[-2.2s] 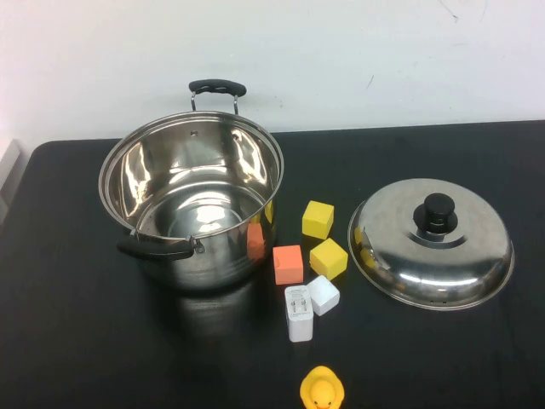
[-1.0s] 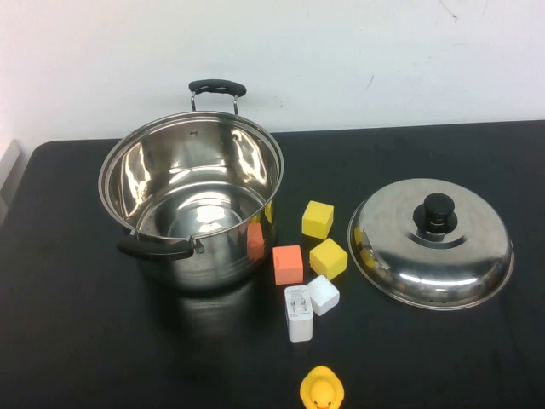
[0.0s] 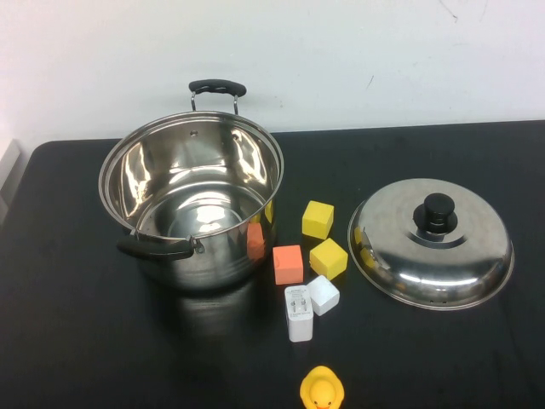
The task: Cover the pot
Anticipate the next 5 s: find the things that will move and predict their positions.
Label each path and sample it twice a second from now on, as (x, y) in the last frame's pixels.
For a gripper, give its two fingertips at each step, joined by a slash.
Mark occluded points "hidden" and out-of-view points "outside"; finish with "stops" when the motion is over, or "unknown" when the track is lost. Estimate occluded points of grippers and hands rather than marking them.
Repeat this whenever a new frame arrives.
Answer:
steel pot lid with black knob: (431, 244) (431, 244) (431, 244) (431, 244) (431, 244) (431, 244) (431, 244) (436, 231) (424, 161) (279, 128) (204, 146)
robot's right gripper: outside outside outside outside outside (470, 150)/(517, 145) (424, 197)/(465, 192) (423, 209)/(450, 204) (432, 119)/(459, 109) (242, 54)/(266, 39) (172, 104)/(193, 91)

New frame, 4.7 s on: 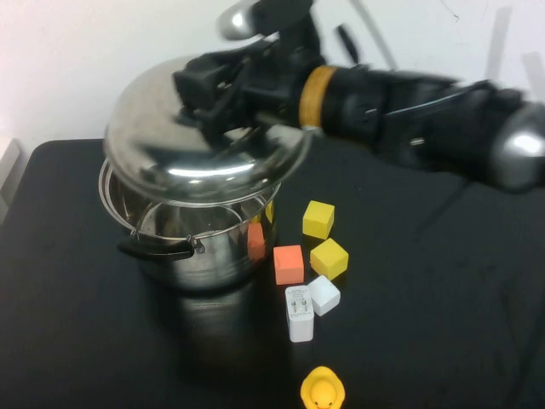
steel pot lid with black knob: (208, 130) (202, 156) (197, 170) (194, 169) (193, 170) (190, 174) stops
robot's right gripper: (187, 76)/(210, 61) (173, 116)/(195, 103) (174, 130)/(194, 115) (167, 132)/(187, 117) (166, 130)/(186, 115) (166, 137)/(187, 124) (159, 135)/(183, 111) outside (471, 130)/(472, 130) outside outside

